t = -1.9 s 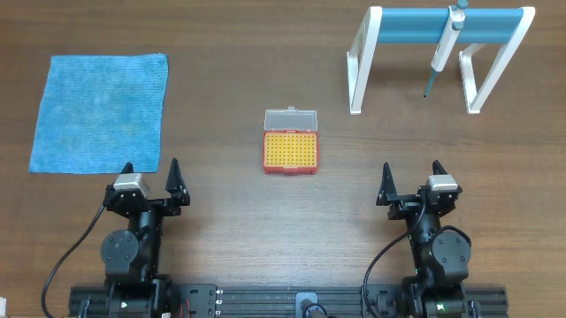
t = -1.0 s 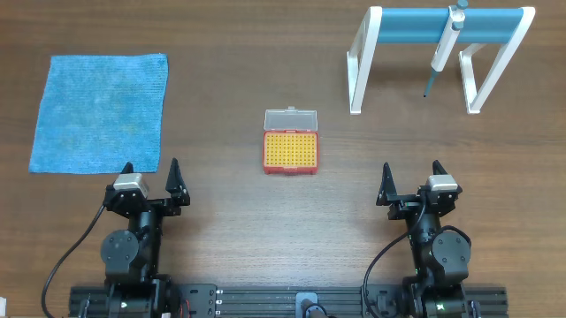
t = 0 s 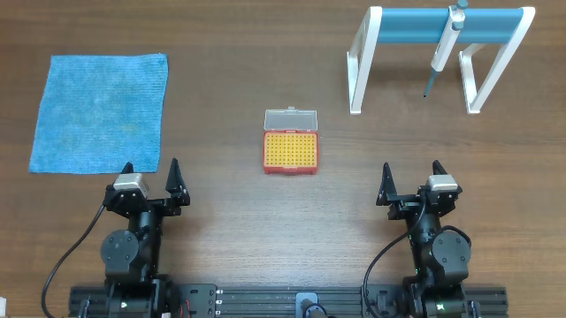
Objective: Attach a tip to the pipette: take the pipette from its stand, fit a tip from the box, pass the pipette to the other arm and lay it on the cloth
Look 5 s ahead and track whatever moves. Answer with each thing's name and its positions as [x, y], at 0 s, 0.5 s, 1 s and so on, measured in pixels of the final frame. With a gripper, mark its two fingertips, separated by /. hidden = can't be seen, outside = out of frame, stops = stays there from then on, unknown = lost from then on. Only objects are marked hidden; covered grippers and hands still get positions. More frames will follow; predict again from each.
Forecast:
right gripper: [386, 163]/[436, 161] [386, 163]/[436, 161] [386, 163]/[436, 161] [386, 163]/[436, 161] [386, 163]/[436, 161] [386, 163]/[436, 161] [386, 163]/[436, 161] [404, 122]/[455, 124] [414, 70]/[463, 73] [411, 51]/[458, 53] [427, 46]/[449, 49]

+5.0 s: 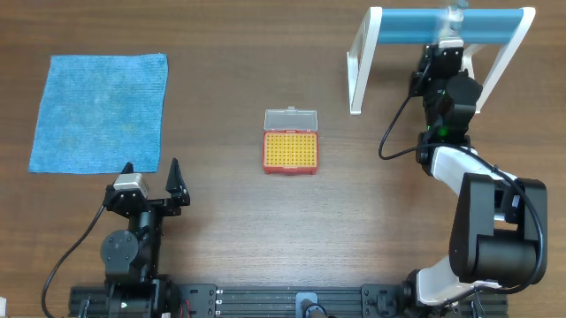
white and blue pipette: [443, 43] [439, 41] [409, 89] [341, 130] [307, 128] [293, 124] [281, 119] [282, 112] [280, 113] [280, 116] [279, 117]
right gripper: [427, 46]/[449, 49] [424, 43]/[445, 46] [389, 85]/[414, 87] [319, 124]/[347, 126] [288, 122]/[312, 122] [275, 123]/[298, 120] [263, 122]/[286, 115] [264, 113]/[287, 107] [262, 114]/[285, 107] [263, 117]/[285, 110] [262, 119]/[284, 112]

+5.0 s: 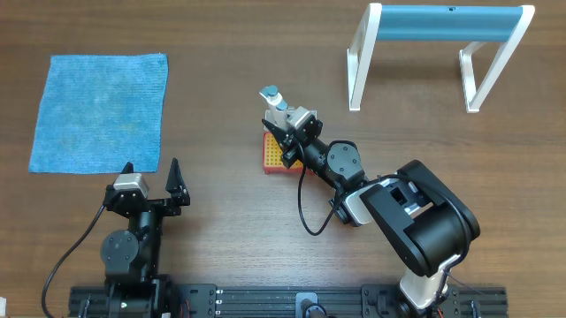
white and blue pipette: [279, 117] [280, 119] [279, 119] [284, 124] [285, 124] [290, 118] [290, 110] [271, 124] [264, 136] [264, 129] [267, 128]
yellow pipette tip: hidden hidden hidden hidden hidden hidden hidden hidden [302, 207] [293, 210] [292, 214]
left gripper: [129, 163]/[174, 159] [129, 163]/[174, 159] [129, 163]/[174, 159] [129, 163]/[174, 159] [129, 163]/[174, 159] [129, 163]/[174, 159] [129, 163]/[174, 159] [129, 163]/[174, 159] [137, 162]/[177, 161] [178, 162]/[192, 171] [213, 145]/[215, 155]
right gripper: [262, 119]/[284, 112] [263, 122]/[286, 115] [262, 122]/[285, 115] [264, 125]/[288, 119] [265, 125]/[289, 119] [271, 119]/[294, 113] [271, 110]/[294, 105] [252, 134]/[271, 125] [248, 162]/[256, 149] [244, 156]/[251, 145] [245, 156]/[252, 145]

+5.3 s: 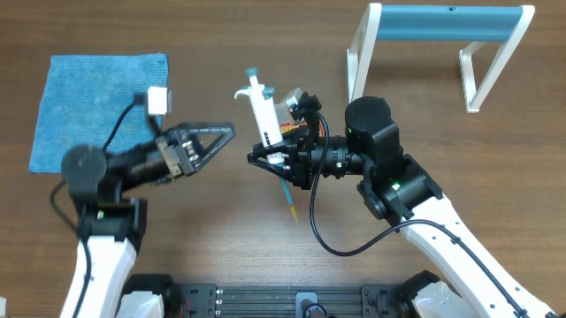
white and blue pipette: [269, 130] [266, 130] [264, 132] [247, 135] [143, 140] [88, 96] [94, 94] [96, 96] [102, 100] [103, 103] [103, 105]
yellow pipette tip: [294, 216] [294, 216] [292, 217] [278, 216] [188, 208] hidden hidden hidden hidden hidden [93, 163]
left gripper: [233, 128]/[233, 135] [269, 128]/[262, 131] [275, 121]/[269, 124] [256, 116]/[250, 120] [149, 124]/[140, 127] [87, 84]/[91, 86] [88, 84]/[103, 85] [89, 87]/[104, 88] [88, 91]/[118, 93] [40, 43]/[85, 43] [34, 54]/[94, 54]
right gripper: [248, 158]/[254, 148] [245, 161]/[251, 148] [250, 165]/[255, 155] [291, 163]/[299, 163] [373, 160]/[379, 156] [378, 160]/[383, 155] [379, 158]/[384, 154] [379, 153]/[385, 149] [380, 151]/[385, 146] [382, 141]/[388, 137] [406, 150]/[442, 149]

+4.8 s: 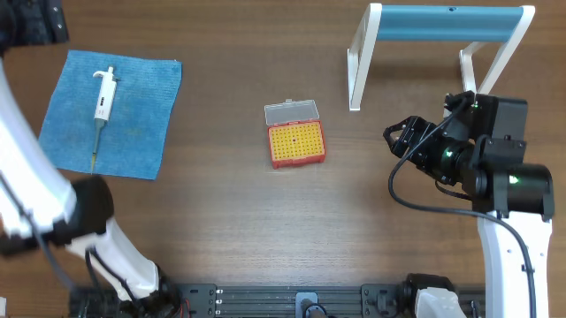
left gripper: [4, 7]/[58, 4] [79, 125]/[148, 129] [106, 151]/[174, 151] [119, 173]/[180, 173] [134, 190]/[188, 193] [129, 152]/[185, 160] [145, 157]/[195, 164] stops
right gripper: [384, 134]/[390, 130] [440, 174]/[520, 178] [448, 199]/[517, 203] [458, 259]/[528, 279] [458, 259]/[528, 279] [458, 259]/[528, 279] [458, 259]/[528, 279] [441, 238]/[507, 252] [400, 185]/[454, 186] [383, 164]/[434, 159] [383, 164]/[434, 159]

